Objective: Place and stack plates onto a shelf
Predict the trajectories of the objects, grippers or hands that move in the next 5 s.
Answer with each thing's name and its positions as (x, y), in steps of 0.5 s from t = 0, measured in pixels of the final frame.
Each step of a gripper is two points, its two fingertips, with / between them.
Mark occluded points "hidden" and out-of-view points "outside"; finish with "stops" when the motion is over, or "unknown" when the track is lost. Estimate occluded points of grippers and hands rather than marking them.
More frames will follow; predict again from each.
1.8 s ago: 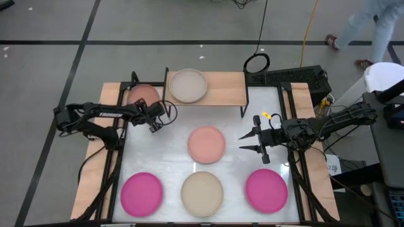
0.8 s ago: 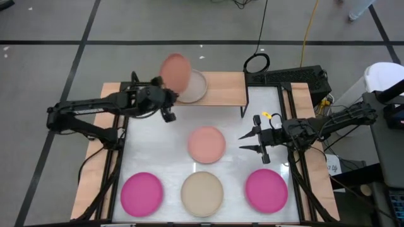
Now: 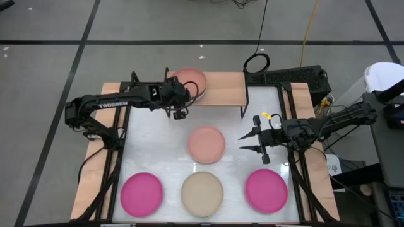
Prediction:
magenta plate: (266, 190) (266, 190) (266, 190) (266, 190) (267, 190) (267, 189) (263, 188) (250, 180) (235, 137) (228, 87) (225, 76)
robot's left gripper: (186, 94)/(187, 98) (184, 93)/(186, 98) (186, 117)/(187, 123) (183, 123)/(184, 128) stops
robot's right gripper: (239, 147)/(238, 140) (239, 147)/(238, 140) (240, 148)/(239, 142) (242, 147)/(240, 140) (254, 172)/(252, 166) (261, 172)/(260, 167) (260, 171)/(259, 170) (253, 166)/(253, 166) (245, 117)/(245, 117) (249, 73)/(249, 73) (245, 65)/(245, 65)

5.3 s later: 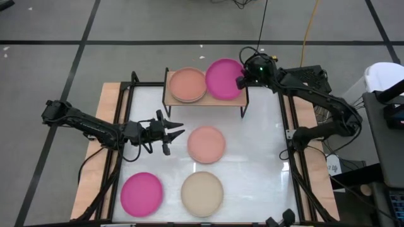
light pink plate: (206, 144) (206, 144) (206, 144) (206, 144) (206, 144) (206, 144) (206, 144) (206, 144) (206, 136) (205, 123) (204, 110)
robot's left gripper: (184, 125)/(185, 130) (184, 125)/(185, 130) (184, 125)/(185, 130) (184, 125)/(185, 130) (185, 128)/(185, 133) (193, 137)/(193, 143) (197, 150)/(195, 155) (194, 154)/(192, 159) (192, 152)/(190, 157) (193, 151)/(193, 152) (197, 137)/(197, 138)
robot's right gripper: (242, 71)/(242, 71) (244, 77)/(244, 76) (243, 77)/(245, 75) (245, 70)/(246, 68) (248, 115)/(248, 112) (246, 139)/(245, 137) (246, 149)/(245, 146) (244, 151)/(243, 148) stops

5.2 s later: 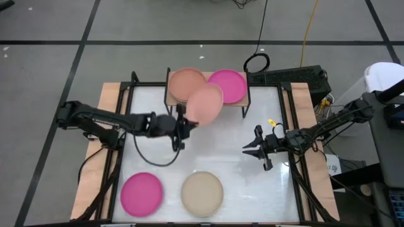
light pink plate: (204, 105) (210, 79) (225, 79) (226, 79) (227, 79) (228, 83) stops
robot's left gripper: (199, 124)/(199, 124) (205, 100)/(205, 100) (217, 97)/(217, 98) (221, 94)/(221, 95) (221, 94)/(221, 96) (220, 92)/(220, 96) (220, 86)/(220, 93) (211, 88)/(213, 96) (181, 112)/(183, 120) (180, 127)/(181, 135) (179, 128)/(180, 135)
robot's right gripper: (242, 151)/(242, 148) (242, 150)/(242, 147) (242, 148)/(241, 145) (241, 149)/(241, 146) (241, 149)/(241, 146) (241, 149)/(241, 146) (241, 149)/(241, 146) (241, 150)/(240, 147) (240, 151)/(240, 148) (238, 148)/(238, 145) (230, 158)/(229, 153)

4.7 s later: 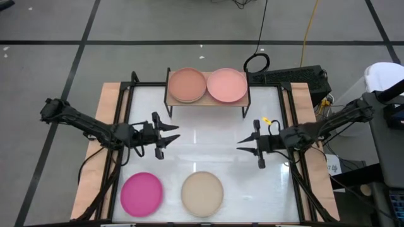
beige plate: (202, 194) (202, 194) (202, 193) (203, 193) (203, 193) (205, 176) (216, 121) (223, 94) (228, 81) stops
robot's right gripper: (237, 147)/(236, 143) (225, 166)/(223, 161) (223, 184)/(219, 177) (224, 198)/(217, 190) (222, 197)/(218, 191) (219, 190)/(219, 190) (219, 144)/(219, 144) (228, 97)/(228, 97) (228, 97)/(229, 96) (229, 97)/(232, 91) (228, 104)/(231, 97)

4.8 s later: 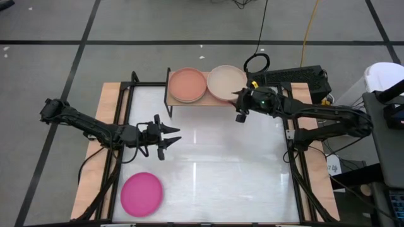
magenta plate: (141, 194) (141, 194) (141, 194) (141, 194) (141, 194) (151, 198) (196, 152) (218, 82) (226, 74) (229, 82) (228, 82)
robot's left gripper: (181, 130)/(182, 137) (175, 143)/(176, 150) (164, 168)/(162, 174) (159, 176)/(157, 182) (158, 175)/(156, 181) (159, 177)/(159, 177) (189, 133)/(189, 133) (202, 72)/(202, 72) (211, 67)/(211, 68) (211, 69)/(214, 71) (212, 61)/(213, 66)
robot's right gripper: (228, 100)/(231, 93) (232, 112)/(233, 104) (247, 123)/(247, 115) (264, 128)/(263, 120) (264, 132)/(263, 125) (259, 135)/(258, 129) (259, 135)/(258, 128) (259, 134)/(259, 128) (259, 133)/(259, 126) (259, 133)/(259, 126) (263, 133)/(261, 126)

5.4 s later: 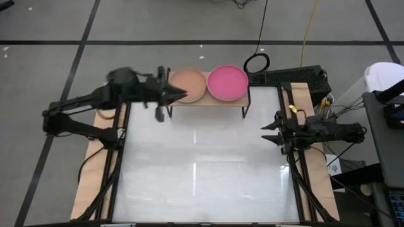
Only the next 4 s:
robot's left gripper: (189, 90)/(189, 93) (162, 114)/(162, 115) (157, 123)/(157, 124) (162, 128)/(161, 129) stops
robot's right gripper: (263, 136)/(261, 129) (257, 135)/(257, 129) (256, 133)/(256, 133) (253, 138)/(253, 138) stops

